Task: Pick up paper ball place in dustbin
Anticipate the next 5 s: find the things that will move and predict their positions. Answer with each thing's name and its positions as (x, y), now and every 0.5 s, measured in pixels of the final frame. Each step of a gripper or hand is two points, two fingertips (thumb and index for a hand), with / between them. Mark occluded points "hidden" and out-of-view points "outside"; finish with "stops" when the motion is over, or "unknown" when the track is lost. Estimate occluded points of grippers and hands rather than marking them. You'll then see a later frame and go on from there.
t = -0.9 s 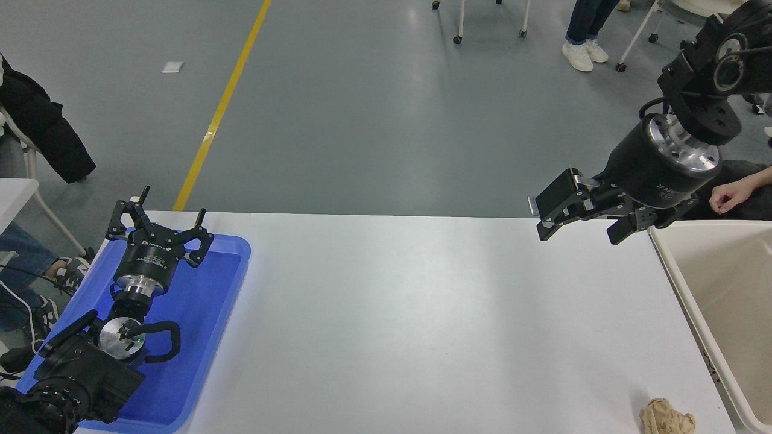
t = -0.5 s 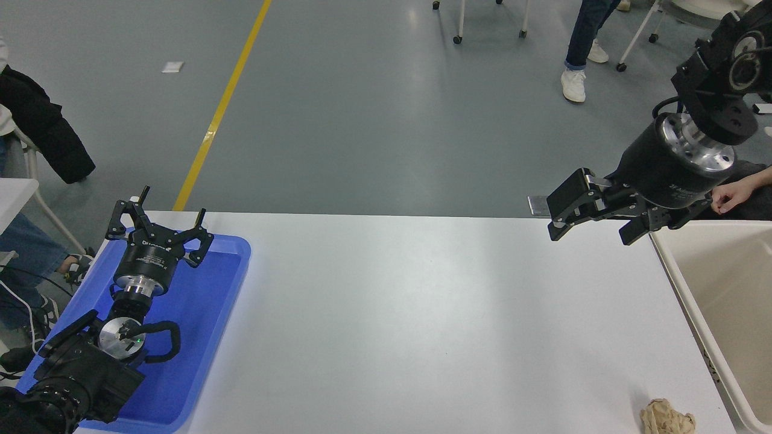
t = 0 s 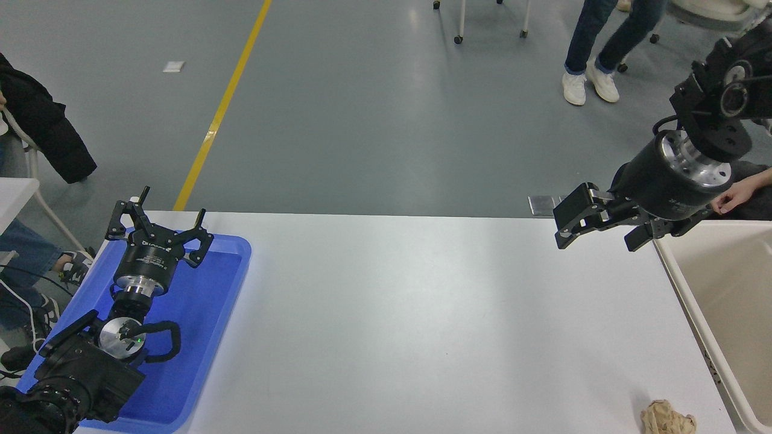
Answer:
crumpled brown paper ball: (667, 421) (667, 421) (667, 421) (667, 421) (667, 421) (662, 422) (680, 408) (720, 356) (759, 300) hidden hidden
human hand on the left: outside outside outside outside (10, 69)/(17, 75) outside outside outside (28, 29)/(37, 43) outside outside
robot's right gripper: (568, 243)/(632, 246) (644, 306)/(705, 307) (667, 377)/(725, 381) (670, 413)/(726, 419) (653, 422)/(706, 427) (662, 430)/(662, 430) (682, 412)/(682, 412) (725, 343)/(725, 343) outside outside outside

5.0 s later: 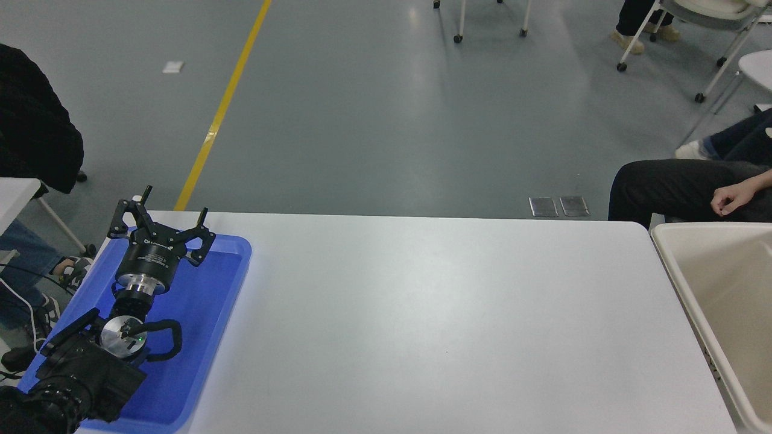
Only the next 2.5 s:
crumpled brown paper ball: hidden (770, 298) (748, 313) (734, 332) hidden hidden
robot's right gripper: outside outside (723, 317)/outside (720, 313)/outside (694, 261)/(746, 278) (633, 170)/(639, 212)

